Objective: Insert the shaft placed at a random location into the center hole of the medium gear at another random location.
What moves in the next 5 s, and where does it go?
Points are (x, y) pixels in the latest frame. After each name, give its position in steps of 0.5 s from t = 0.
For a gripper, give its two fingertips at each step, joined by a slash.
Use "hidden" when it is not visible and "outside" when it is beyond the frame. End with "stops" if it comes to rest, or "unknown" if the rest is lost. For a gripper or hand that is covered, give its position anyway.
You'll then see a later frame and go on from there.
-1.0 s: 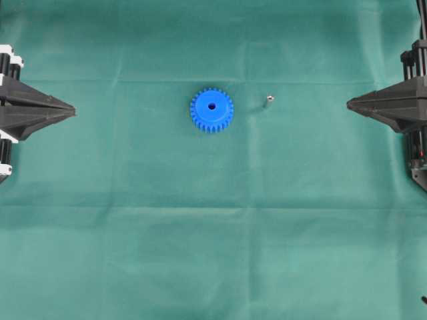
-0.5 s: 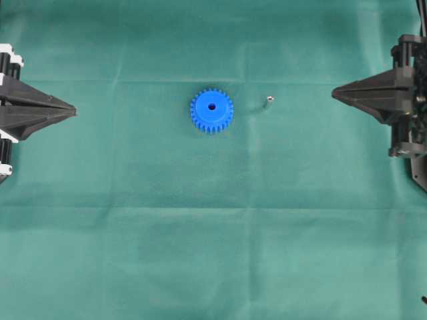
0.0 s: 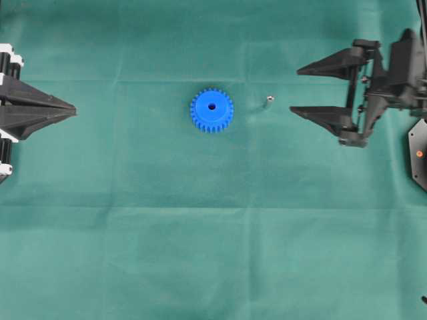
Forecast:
small metal shaft: (269, 102) (269, 102) (269, 102) (269, 102) (269, 97) (258, 95) (243, 93) (229, 92) (214, 95) (211, 97) (211, 101)
robot's right gripper: (288, 110)/(295, 67) (269, 113)/(278, 76) (261, 115)/(269, 82) (264, 101)/(265, 96) (263, 98)/(264, 92) (266, 88)/(267, 82) (262, 86)/(264, 80) (223, 91)/(225, 85) (203, 96)/(204, 90) (203, 96)/(204, 90) (204, 101)/(205, 96)

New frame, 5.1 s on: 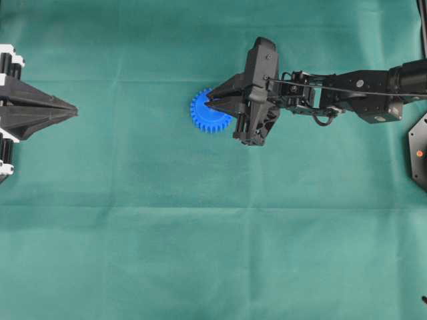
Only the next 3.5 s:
robot's right gripper: (204, 102)/(205, 96) (204, 106)/(205, 100) (204, 107)/(205, 101) (203, 113)/(206, 96) (199, 115)/(206, 79) (215, 108)/(222, 70) (247, 113)/(253, 74) (265, 115)/(271, 76)

